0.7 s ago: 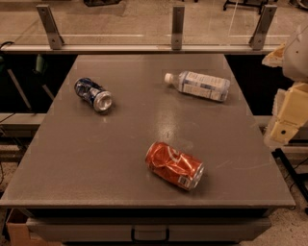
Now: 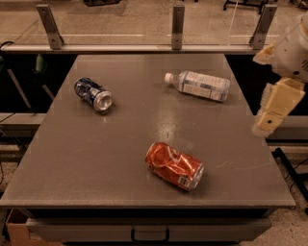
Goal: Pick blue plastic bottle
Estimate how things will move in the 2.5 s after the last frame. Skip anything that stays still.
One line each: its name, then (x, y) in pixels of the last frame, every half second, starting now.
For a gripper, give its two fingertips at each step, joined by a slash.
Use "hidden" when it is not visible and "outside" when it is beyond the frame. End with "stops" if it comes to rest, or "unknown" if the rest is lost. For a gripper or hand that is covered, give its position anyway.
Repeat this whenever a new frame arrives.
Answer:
clear plastic bottle with blue and white label: (200, 86) (200, 86) (200, 85) (200, 84) (199, 84) (191, 83)
robot gripper: (258, 134)/(254, 59) (224, 116)/(225, 57) (209, 106)/(212, 60) (204, 100)/(206, 67) (198, 93)/(200, 73) (190, 92)/(190, 73)

